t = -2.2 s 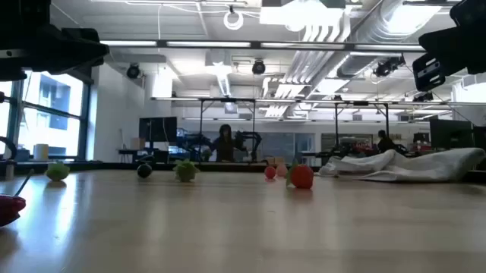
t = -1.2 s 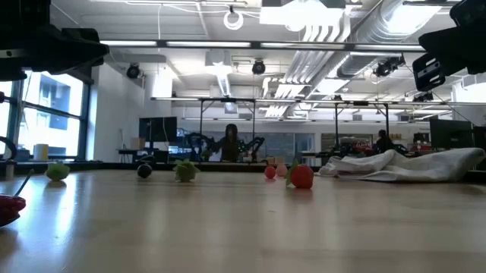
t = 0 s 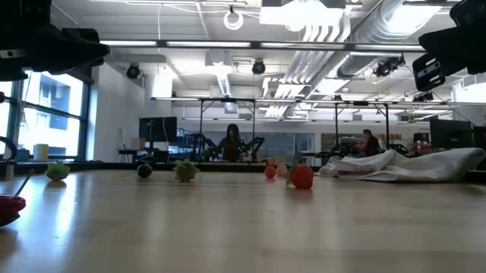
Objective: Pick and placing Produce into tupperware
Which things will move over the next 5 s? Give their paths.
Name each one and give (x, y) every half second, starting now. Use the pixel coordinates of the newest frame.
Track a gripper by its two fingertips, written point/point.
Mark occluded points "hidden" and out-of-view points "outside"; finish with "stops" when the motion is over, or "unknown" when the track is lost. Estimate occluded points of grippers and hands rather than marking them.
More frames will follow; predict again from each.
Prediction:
robot's left gripper: (108, 52)/(108, 52) (108, 2)/(108, 2) outside outside outside outside outside outside outside outside outside
robot's right gripper: (421, 42)/(421, 42) (421, 43)/(421, 43) (421, 42)/(421, 42) (420, 35)/(420, 35) (422, 9)/(422, 9) stops

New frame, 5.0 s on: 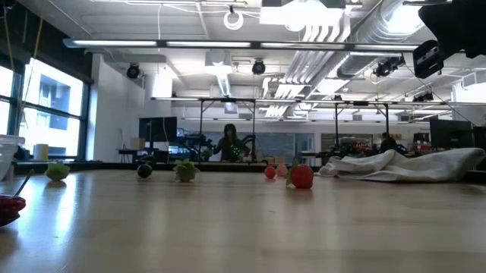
clear plastic container: (5, 157) (34, 162) (92, 162) (128, 162) (140, 162) (186, 164) (202, 164) (219, 164) (226, 165) stops
robot's left gripper: outside outside outside (45, 176)/(45, 176) (107, 182)/(107, 182) (128, 153)/(128, 153) (92, 157)/(92, 157) (144, 158)/(144, 158) (128, 169)/(128, 168) (158, 80)/(158, 80) outside

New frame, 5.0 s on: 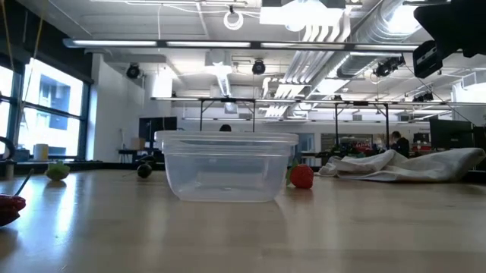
robot's left gripper: outside outside outside (176, 10)/(176, 10) (172, 14)/(172, 14) (149, 71)/(149, 71) (159, 108)/(159, 108) (153, 123)/(153, 123) (145, 137)/(155, 134) (145, 155)/(158, 151) (139, 162)/(153, 161)
robot's right gripper: (417, 13)/(417, 13) outside outside outside (424, 27)/(424, 27) (420, 28)/(420, 28) stops

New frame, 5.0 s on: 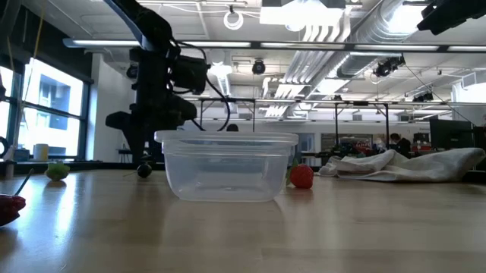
dark cherry: (144, 171) (144, 171) (144, 171) (144, 171) (144, 171) (141, 171) (148, 162) (187, 116) (225, 71) (243, 79) (249, 124)
robot's left gripper: (139, 162)/(153, 161) (136, 167)/(150, 167) (136, 173)/(150, 173) (139, 176)/(152, 176) (144, 177)/(152, 176) (137, 176)/(146, 176) (138, 176)/(144, 175) (147, 171)/(151, 169) (221, 105)/(222, 100) (254, 52)/(250, 45) (249, 140)/(242, 136)

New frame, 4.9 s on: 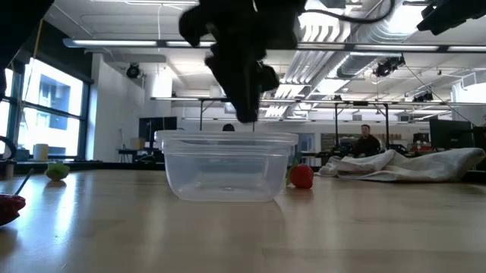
dark cherry: (247, 114) (253, 156) (251, 165) (253, 171) (252, 174) (255, 174) (260, 176) (261, 176) (262, 177) (258, 176) (251, 176)
robot's left gripper: (251, 122)/(244, 117) (265, 158)/(259, 156) (257, 170)/(250, 169) (255, 181)/(249, 181) (255, 181)/(249, 181) (263, 169)/(257, 168) (260, 167)/(249, 164) (234, 115)/(226, 108) (176, 93)/(167, 90) (111, 83)/(97, 78) (66, 140)/(42, 138)

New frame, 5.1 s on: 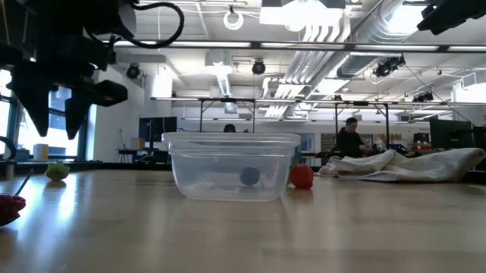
dark cherry: (250, 176) (262, 177) (261, 177) (253, 176) (248, 176) stops
robot's left gripper: (69, 140)/(45, 137) (84, 143)/(76, 141) (70, 144)/(82, 141) (52, 143)/(71, 143) (49, 147)/(72, 146) (41, 158)/(65, 159) (49, 169)/(73, 170) (40, 173)/(64, 175) (39, 182)/(64, 183) (40, 181)/(63, 182) (44, 181)/(66, 183)

